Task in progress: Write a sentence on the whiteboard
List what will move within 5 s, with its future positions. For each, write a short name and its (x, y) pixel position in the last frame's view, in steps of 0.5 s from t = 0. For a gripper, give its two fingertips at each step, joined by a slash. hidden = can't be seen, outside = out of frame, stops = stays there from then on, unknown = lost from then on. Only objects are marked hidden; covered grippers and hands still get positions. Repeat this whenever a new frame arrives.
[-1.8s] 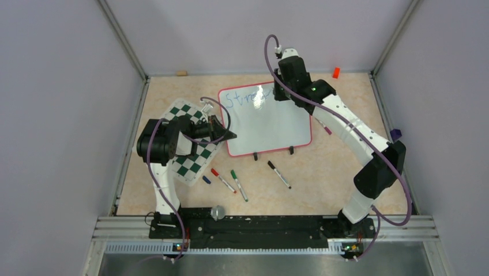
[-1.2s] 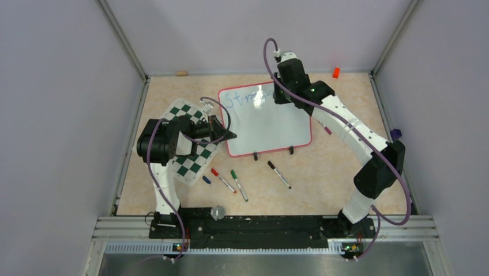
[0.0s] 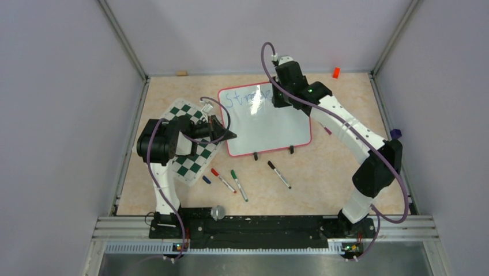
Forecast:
robot's right gripper: (275, 100)/(276, 100) (276, 93)/(277, 93) (277, 99)/(278, 99) (278, 107)/(279, 107) (274, 107)/(275, 107) (273, 104)/(274, 104) (265, 116)/(266, 116) stops

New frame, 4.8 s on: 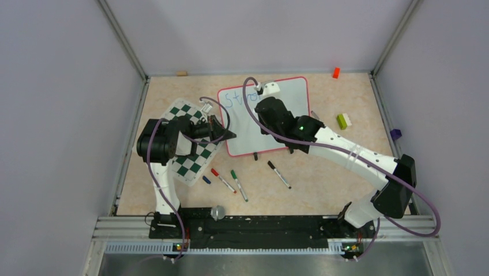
robot's right gripper: (263, 120)/(264, 119) (263, 115)/(264, 115) (249, 118)/(250, 118) (245, 117)/(246, 117) (247, 118)/(248, 118) (248, 119)/(248, 118) (248, 118)/(249, 117) (247, 118)/(248, 118) (244, 122)/(245, 121) (248, 123)/(249, 123) (247, 125)/(248, 125)

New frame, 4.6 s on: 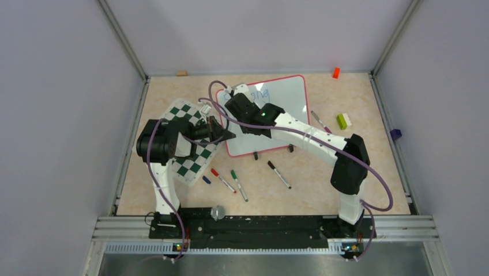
robot's right gripper: (248, 124)/(249, 123) (245, 125)/(246, 125) (248, 123)/(249, 123) (251, 118)/(252, 117) (252, 117)/(253, 117) (252, 117)/(253, 116) (255, 125)/(256, 125) (255, 126)/(256, 125) (254, 112)/(255, 112) stops

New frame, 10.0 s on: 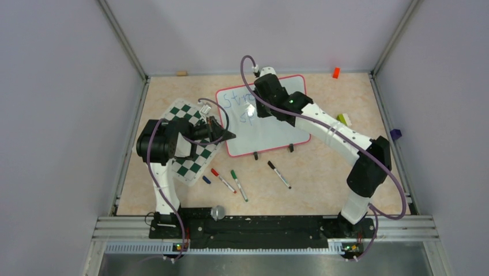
robot's right gripper: (259, 109)/(260, 109) (259, 108)/(260, 108) (259, 109)/(260, 109) (259, 110)/(260, 109) (258, 110)/(259, 109) (261, 113)/(262, 113) (261, 114)/(262, 114) (260, 112)/(261, 112) (259, 113)/(260, 113) (260, 121)/(261, 120) (261, 116)/(262, 116)

